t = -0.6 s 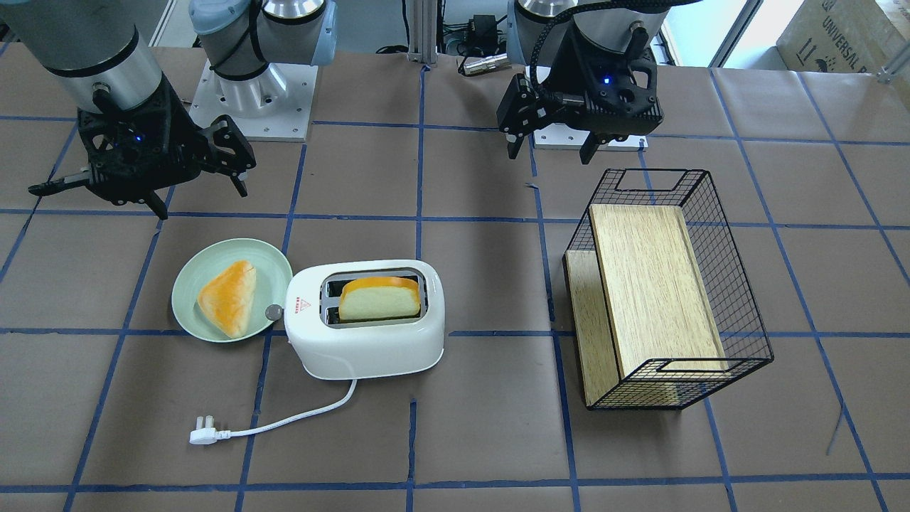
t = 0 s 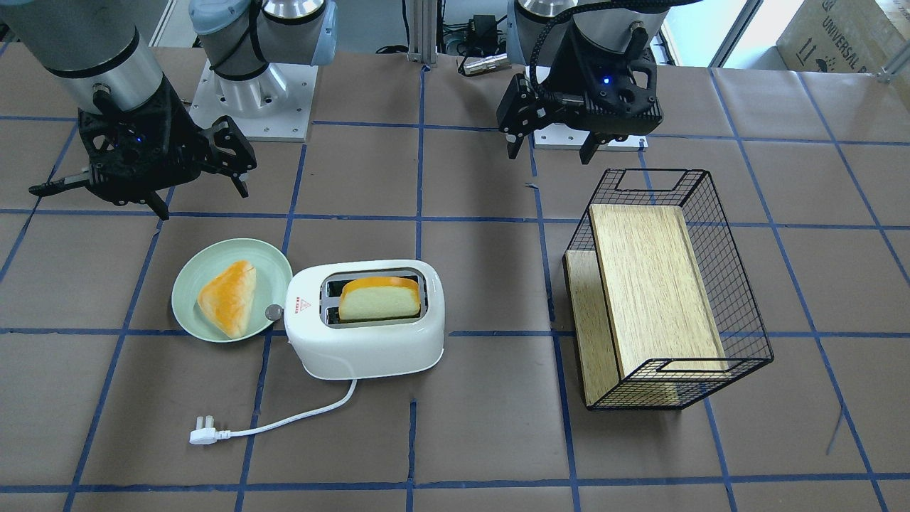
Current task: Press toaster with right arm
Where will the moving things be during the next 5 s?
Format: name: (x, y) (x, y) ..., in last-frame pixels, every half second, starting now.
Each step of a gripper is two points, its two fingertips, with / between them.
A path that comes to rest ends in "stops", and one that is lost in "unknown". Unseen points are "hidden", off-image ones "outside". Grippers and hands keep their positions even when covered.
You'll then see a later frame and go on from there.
left gripper: (246, 196)/(166, 219) (242, 226)/(186, 243) (239, 255)/(206, 268) (240, 282)/(226, 290) (257, 296)/(246, 301) (273, 310)/(265, 314) (278, 321)/(271, 325) (281, 327)/(273, 331) (281, 329)/(274, 333) (276, 315)/(267, 322) (264, 283)/(244, 293)

